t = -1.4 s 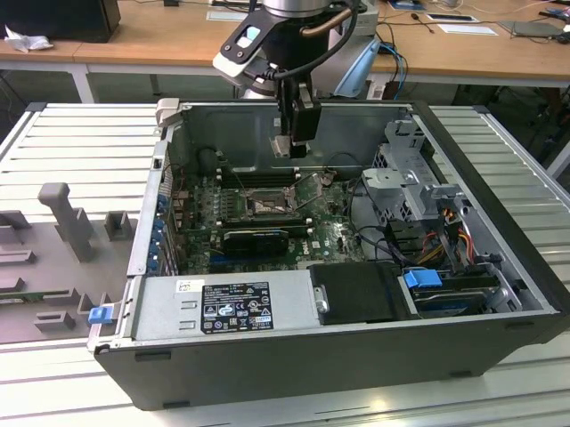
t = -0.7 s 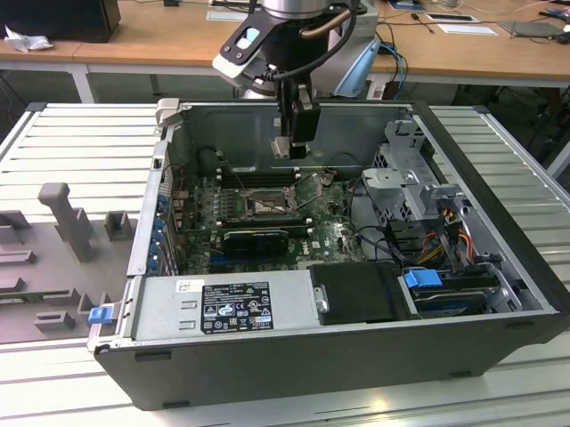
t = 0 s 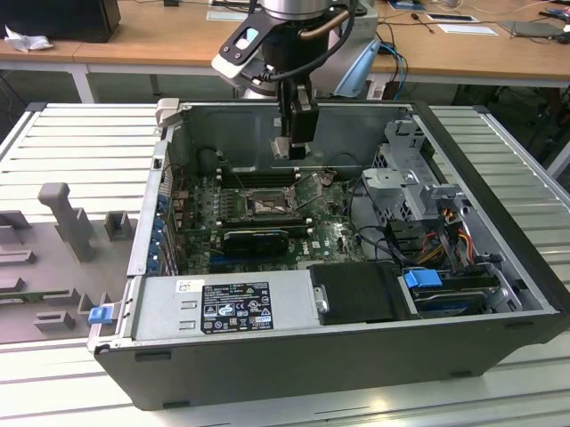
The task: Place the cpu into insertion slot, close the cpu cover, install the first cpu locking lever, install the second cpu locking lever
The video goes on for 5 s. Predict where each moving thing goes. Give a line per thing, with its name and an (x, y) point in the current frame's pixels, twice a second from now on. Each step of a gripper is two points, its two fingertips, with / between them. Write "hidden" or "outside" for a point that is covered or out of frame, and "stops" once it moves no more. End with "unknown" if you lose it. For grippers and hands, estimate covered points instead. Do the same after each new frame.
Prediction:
square silver CPU: (289, 148) (289, 150) (289, 154) (288, 160) (287, 165) (286, 170) (285, 174) (285, 178) (284, 181) stops
gripper: (296, 159)/(290, 140) (296, 161)/(290, 142) (295, 166)/(290, 147) (294, 173)/(289, 154) (293, 178)/(288, 159) (292, 183)/(287, 164) (289, 187)/(285, 168) (288, 193)/(284, 173) (288, 194)/(284, 175) stops

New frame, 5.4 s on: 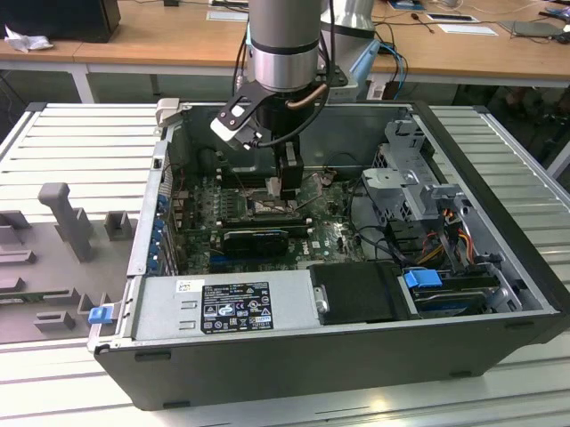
square silver CPU: (283, 187) (283, 189) (280, 189) (277, 190) (275, 191) (274, 193) (273, 195) (272, 196) stops
gripper: (287, 200)/(283, 180) (286, 202)/(283, 183) (283, 202)/(280, 183) (280, 202)/(277, 184) (276, 204)/(274, 186) (273, 205)/(271, 187) (272, 207)/(270, 190) (272, 211)/(270, 193) stops

